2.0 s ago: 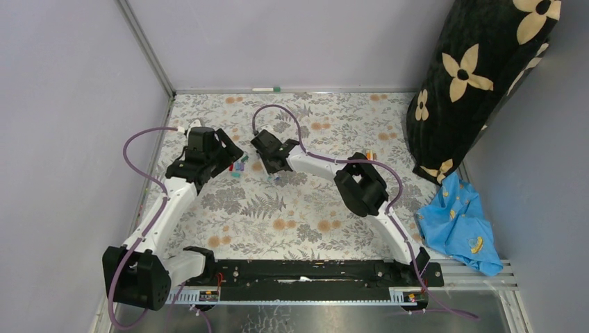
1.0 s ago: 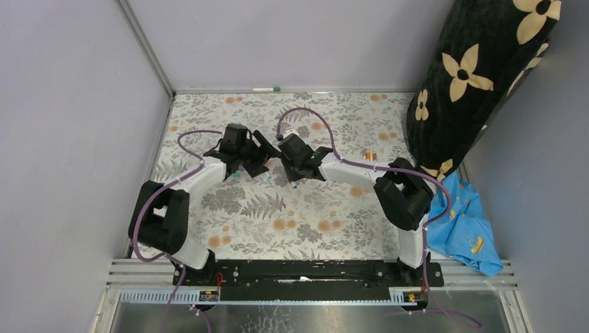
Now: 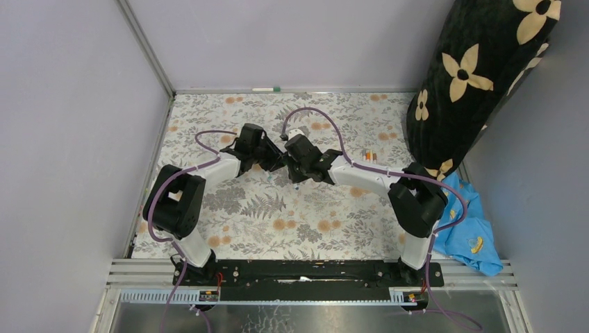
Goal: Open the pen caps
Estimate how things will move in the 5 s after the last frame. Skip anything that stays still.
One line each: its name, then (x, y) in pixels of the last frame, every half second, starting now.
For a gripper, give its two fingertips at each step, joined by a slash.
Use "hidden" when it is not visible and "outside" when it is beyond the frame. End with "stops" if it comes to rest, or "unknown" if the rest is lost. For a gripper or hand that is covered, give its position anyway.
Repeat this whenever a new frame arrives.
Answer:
white pen with purple end: (292, 177) (293, 176) (294, 175) (294, 173) (294, 171) (299, 172) (306, 182) (318, 177) (334, 169) (339, 167) (340, 167)
robot's left gripper: (286, 163)/(290, 159) (288, 162)/(290, 161) (289, 161)/(291, 160) (291, 159)/(292, 158) (291, 157)/(293, 155) (291, 153)/(292, 152) (261, 142)/(262, 140) (247, 154)/(248, 153) (241, 167)/(243, 166) stops
robot's right gripper: (292, 175)/(292, 175) (293, 174)/(293, 174) (292, 174)/(294, 174) (291, 173)/(294, 172) (292, 172)/(293, 171) (293, 170)/(295, 169) (303, 186)/(304, 186) (322, 170)/(323, 170) (333, 162)/(335, 162) (336, 163)/(338, 163) (335, 164)/(340, 164)

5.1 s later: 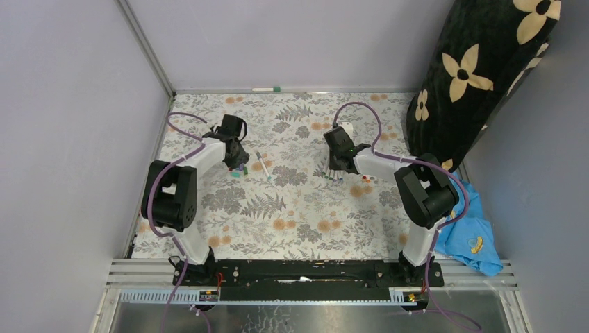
white pen with teal end: (264, 166) (264, 166) (264, 166) (264, 166) (264, 166) (269, 169) (275, 171) (281, 173) (283, 174) stops
grey-purple pen cap: (259, 155) (259, 155) (259, 155) hidden hidden hidden (267, 160) (273, 160) (276, 161) stops
robot's left gripper: (238, 165)/(243, 162) (236, 162)/(245, 157) (232, 164)/(248, 153) (228, 167)/(243, 155) (224, 165)/(240, 152) (222, 166)/(238, 153) (230, 167)/(245, 154) (255, 169)/(268, 155) (269, 168)/(278, 157) (276, 163)/(280, 157) (277, 161)/(279, 159)
robot's right gripper: (335, 163)/(340, 163) (320, 151)/(327, 150) (275, 164)/(283, 160) (260, 170)/(268, 165) (263, 172)/(270, 168) (270, 172)/(270, 172) (281, 174)/(281, 174) (284, 180)/(284, 180) stops

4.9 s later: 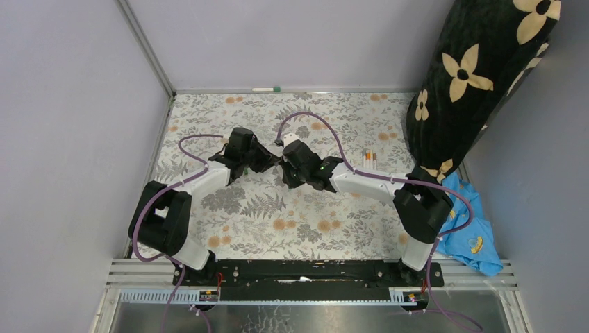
white pen with teal end: (284, 176) (285, 175) (284, 172) (284, 170) (293, 181) (306, 181) (320, 174) (335, 166) (343, 164) (345, 167) (347, 169)
grey-purple pen cap: (278, 161) (279, 161) (278, 159) (278, 156) (268, 144) hidden hidden hidden hidden hidden (246, 166)
robot's left gripper: (277, 161)/(279, 159) (279, 161)/(280, 160) (281, 159)/(282, 157) (279, 158)/(281, 156) (277, 152)/(278, 150) (258, 136)/(259, 134) (253, 156)/(255, 155) (244, 166)/(249, 163) (241, 168)/(251, 163) (240, 163)/(251, 158) (240, 163)/(251, 157)
robot's right gripper: (286, 179)/(286, 179) (286, 179)/(288, 178) (282, 175)/(287, 173) (285, 173)/(285, 173) (285, 168)/(285, 168) (302, 192)/(302, 192) (320, 168)/(320, 168) (334, 158)/(334, 158) (348, 162)/(349, 162) (345, 167)/(350, 166) (346, 166)/(353, 166)

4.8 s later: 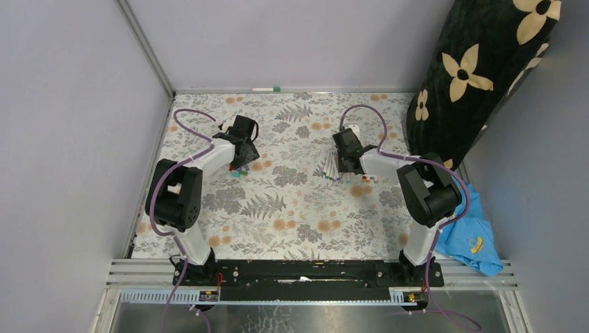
white pen with red end: (364, 166) (364, 166) (364, 166) (361, 164) (360, 165) (354, 162) (328, 168) (308, 173) (301, 172) stops
robot's left gripper: (240, 165)/(251, 159) (239, 162)/(252, 155) (239, 161)/(254, 153) (239, 160)/(254, 152) (241, 160)/(255, 152) (251, 159)/(265, 150) (275, 161)/(290, 152) (287, 161)/(300, 151) (289, 166)/(301, 156) (292, 166)/(298, 160) (292, 162)/(294, 160)
robot's right gripper: (344, 166)/(351, 166) (352, 160)/(359, 160) (359, 162)/(368, 162) (358, 165)/(366, 165) (360, 165)/(361, 165) (357, 160)/(358, 160) (323, 171)/(323, 171) (304, 179)/(304, 179) (298, 173)/(298, 172) stops

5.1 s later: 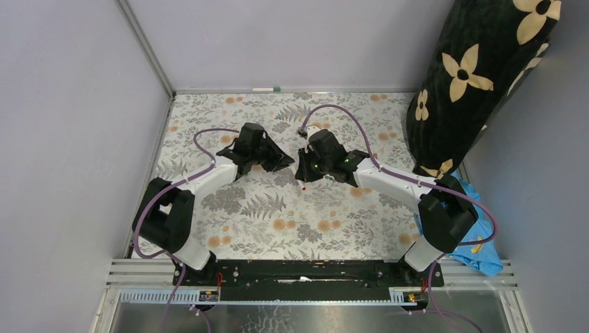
white pen with red end: (298, 176) (297, 177) (297, 175) (295, 175) (298, 178) (306, 186) (331, 170) (344, 168) stops
robot's left gripper: (292, 162)/(293, 161) (291, 162)/(292, 161) (290, 160)/(292, 159) (289, 159)/(290, 158) (283, 154)/(284, 152) (267, 144)/(269, 143) (248, 166)/(252, 164) (240, 170)/(252, 163) (240, 165)/(253, 157) (242, 161)/(256, 152) (247, 161)/(262, 151)
robot's right gripper: (297, 176)/(298, 176) (295, 177)/(297, 176) (292, 175)/(295, 174) (291, 172)/(291, 172) (294, 176)/(294, 176) (304, 184)/(304, 184) (332, 164)/(332, 164) (343, 164)/(344, 164) (343, 166)/(349, 166) (350, 158)/(357, 158) (363, 162)/(371, 162)

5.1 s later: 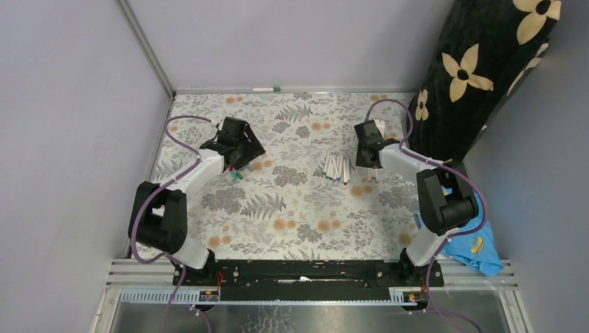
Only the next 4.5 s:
white pen with orange cap: (369, 166) (367, 166) (364, 164) (338, 162) (307, 164) (288, 167) stops
robot's left gripper: (248, 161)/(263, 151) (248, 161)/(263, 151) (248, 160)/(263, 150) (262, 154)/(276, 144) (275, 151)/(287, 140) (278, 154)/(289, 143) (281, 152)/(286, 146) (284, 152)/(284, 152) stops
robot's right gripper: (363, 163)/(371, 163) (365, 170)/(371, 171) (367, 170)/(367, 170) (346, 162)/(346, 162) (303, 170)/(303, 170) (290, 168)/(290, 168) (287, 169)/(287, 169) (287, 169)/(287, 169) (283, 168)/(287, 167) (282, 166)/(282, 166)

